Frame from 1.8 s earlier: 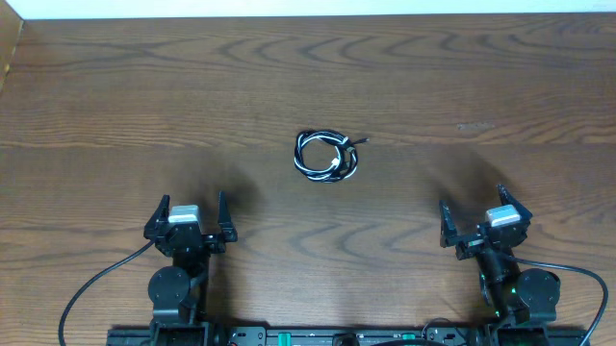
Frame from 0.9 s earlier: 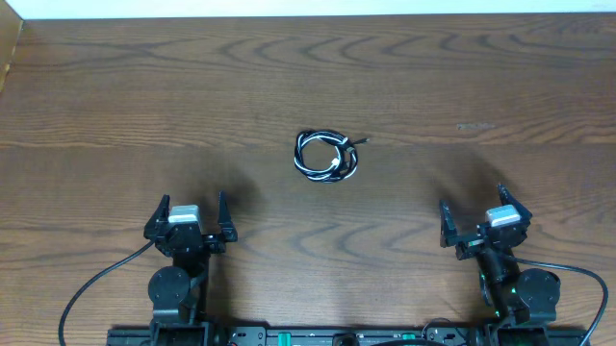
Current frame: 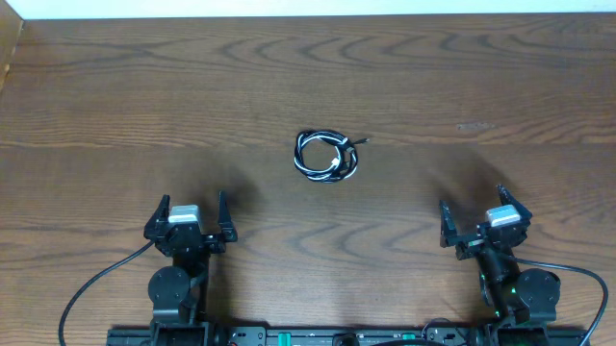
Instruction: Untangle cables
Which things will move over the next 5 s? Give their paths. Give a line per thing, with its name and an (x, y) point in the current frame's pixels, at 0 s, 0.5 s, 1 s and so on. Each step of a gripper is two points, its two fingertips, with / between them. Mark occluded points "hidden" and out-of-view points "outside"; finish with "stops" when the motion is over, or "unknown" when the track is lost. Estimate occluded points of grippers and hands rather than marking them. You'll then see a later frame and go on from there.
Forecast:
robot's left gripper: (170, 197)/(221, 194) (170, 197)/(221, 194) (170, 196)/(222, 195) (170, 196)/(222, 195) (170, 197)/(222, 195) (168, 189)/(222, 191) (182, 170)/(235, 178) (214, 133)/(262, 144) (270, 127)/(308, 136) (283, 128)/(311, 135) (297, 139)/(300, 140)
robot's right gripper: (442, 201)/(494, 187) (442, 200)/(495, 186) (443, 198)/(497, 184) (443, 198)/(497, 184) (444, 198)/(497, 184) (445, 196)/(500, 181) (444, 192)/(501, 170) (427, 146)/(473, 127) (411, 136)/(449, 125) (410, 141)/(443, 135) (411, 140)/(445, 134)

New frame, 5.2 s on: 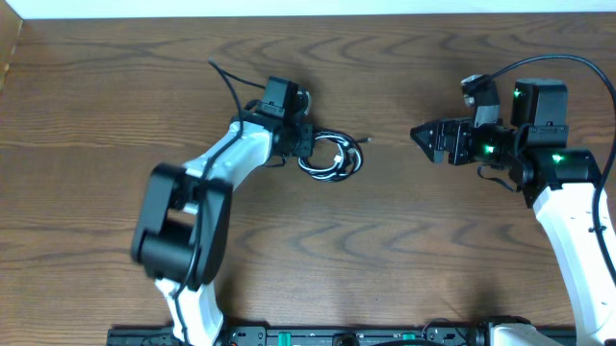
white cable: (329, 156) (344, 150) (343, 162) (346, 155) (354, 151) (362, 135) (373, 121) (370, 110) (366, 116) (340, 136) (327, 124)
long black cable: (331, 155) (346, 148) (346, 160) (348, 154) (356, 150) (362, 133) (369, 120) (367, 111) (369, 115) (346, 136) (329, 117)
black USB cable: (330, 155) (345, 148) (344, 160) (347, 154) (355, 150) (361, 133) (368, 120) (366, 111) (366, 115) (344, 133) (328, 117)
robot's left gripper: (307, 142)/(308, 142) (325, 125)/(326, 125) (322, 144)/(324, 144) (324, 137)/(325, 137) (335, 131)/(336, 131) (345, 119)/(347, 118) (342, 116)/(343, 115) (333, 120)/(334, 120) (329, 122)/(330, 123) (324, 113)/(325, 113) (301, 99)/(302, 99)
robot's right gripper: (412, 132)/(445, 128) (404, 124)/(434, 124) (380, 141)/(397, 143) (354, 154)/(359, 154) (339, 146)/(339, 146) (336, 133)/(354, 135) (354, 128)/(371, 131) (386, 113)/(400, 121) (393, 114)/(413, 126) (348, 153)/(359, 155) (351, 172)/(362, 170)

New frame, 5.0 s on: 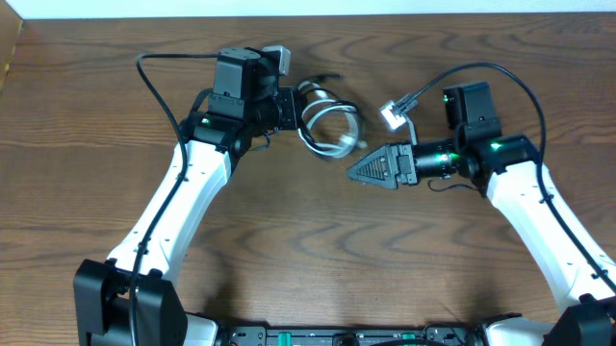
white cable: (327, 124) (322, 130) (331, 140) (337, 144) (364, 147) (302, 171) (301, 171) (300, 171) (299, 171) (325, 152) (362, 119)
long black cable: (329, 117) (324, 122) (332, 131) (338, 135) (358, 134) (302, 172) (299, 173) (296, 173) (295, 172) (323, 154) (361, 125)
black USB cable: (328, 117) (324, 123) (333, 131) (339, 135) (356, 140) (304, 169) (302, 170) (300, 171) (299, 171) (325, 153) (361, 123)
robot's left gripper: (301, 99)/(302, 99) (311, 107)/(312, 107) (334, 118)/(335, 118) (343, 121)/(344, 121) (293, 132)/(294, 131) (279, 152)/(281, 152) (295, 137)/(318, 142) (315, 178)/(334, 186) (307, 175)/(326, 183) (330, 168)/(331, 168) (344, 115)/(345, 116)
robot's right gripper: (351, 172)/(362, 170) (362, 143)/(383, 144) (347, 125)/(364, 132) (334, 132)/(341, 137) (400, 134)/(400, 134) (447, 134)/(448, 135) (436, 134)/(458, 147) (436, 138)/(460, 150) (436, 139)/(460, 151) (438, 140)/(458, 150) (417, 122)/(430, 124)

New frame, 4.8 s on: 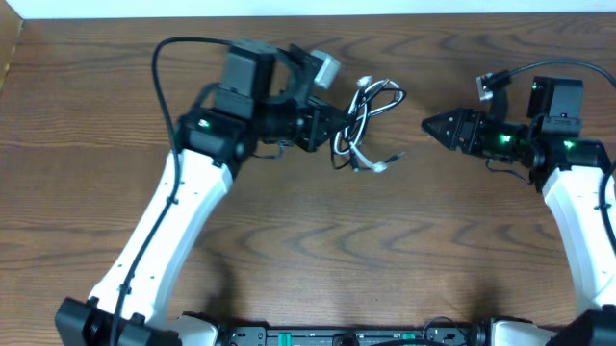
white cable: (364, 123) (360, 113) (357, 113) (381, 119) (405, 134) (421, 165) (433, 202) (433, 202) (433, 202) (432, 205) (377, 160)
long black cable: (364, 127) (357, 123) (352, 126) (376, 127) (398, 136) (409, 161) (429, 192) (429, 192) (431, 191) (433, 195) (369, 153)
black USB cable: (364, 125) (358, 119) (354, 119) (376, 121) (398, 133) (414, 160) (433, 195) (433, 195) (433, 195) (433, 198) (372, 156)
robot's left gripper: (349, 118)/(350, 119) (352, 105)/(353, 105) (355, 98)/(356, 98) (331, 79)/(331, 78) (318, 98)/(319, 98) (356, 106)/(378, 111) (388, 125)/(408, 133) (416, 156)/(432, 173) (395, 170)/(414, 181) (405, 181)/(406, 182) (391, 117)/(393, 117)
robot's right gripper: (423, 123)/(439, 129) (407, 120)/(419, 123) (369, 92)/(389, 102) (449, 149)/(449, 149) (430, 151)/(430, 151) (455, 137)/(455, 137) (478, 158)/(478, 158) (504, 155)/(533, 177) (503, 155)/(533, 177) (499, 152)/(533, 177) (440, 118)/(467, 129)

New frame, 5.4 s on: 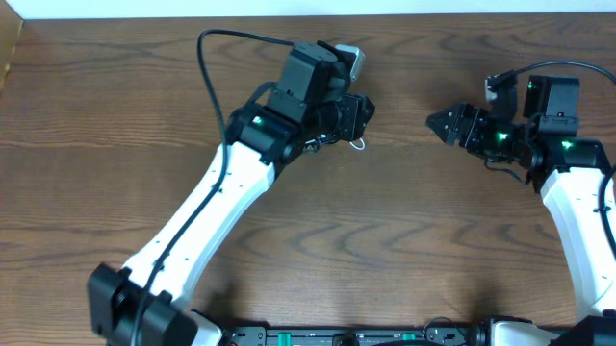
white cable: (332, 125) (325, 121) (338, 129) (356, 138) (353, 122) (342, 106) (397, 87) (468, 67) (539, 46) (586, 51) (566, 64)
long black cable: (318, 120) (307, 117) (326, 124) (360, 176) (371, 200) stops
black USB cable: (322, 122) (314, 118) (332, 124) (364, 169) (374, 190) stops
robot's left gripper: (351, 102)/(374, 109) (342, 140)/(361, 163) (345, 157)/(346, 158) (353, 70)/(355, 71) (336, 39)/(338, 39) (313, 43)/(315, 44) (290, 56)/(292, 56) (272, 65)/(305, 64) (271, 71)/(304, 69) (270, 76)/(304, 75) (281, 85)/(313, 87)
robot's right gripper: (429, 120)/(455, 133) (439, 140)/(476, 149) (438, 141)/(475, 150) (425, 126)/(458, 131) (381, 142)/(404, 133) (354, 118)/(354, 118) (407, 81)/(407, 81) (524, 4)/(524, 4) outside outside (581, 15)/outside

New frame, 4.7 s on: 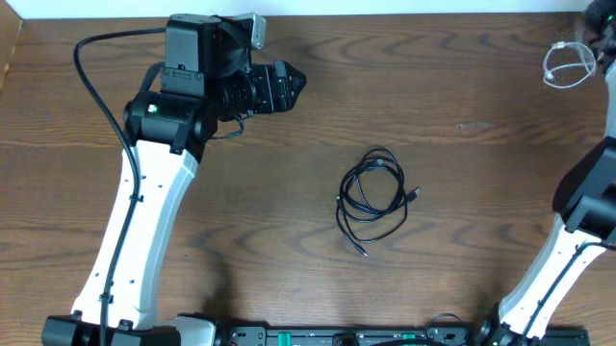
long black cable: (372, 201) (372, 201) (372, 201) (372, 201) (370, 193) (365, 175) (360, 156) (357, 136) (353, 117) (363, 120) (367, 137)
black USB cable: (374, 190) (374, 190) (374, 190) (374, 190) (371, 183) (362, 165) (354, 146) (347, 125) (341, 105) (313, 105) (298, 117)
robot's left gripper: (271, 80)/(304, 79) (306, 101)/(337, 106) (359, 157)/(378, 161) (354, 163)/(367, 167) (359, 162)/(368, 164) (364, 163)/(365, 163) (360, 103)/(361, 104) (335, 75)/(337, 75) (343, 71)/(344, 71) (240, 58)/(242, 57) (185, 67)/(187, 66)
robot's right gripper: outside (573, 19)/(609, 53) (484, 66)/(521, 92) (468, 92)/(505, 114) (458, 93)/(495, 112) (454, 100)/(491, 117) (411, 101)/(431, 109) (373, 106)/(389, 107) (361, 103)/(372, 106) (437, 119)/(437, 119) (502, 130)/(502, 130)

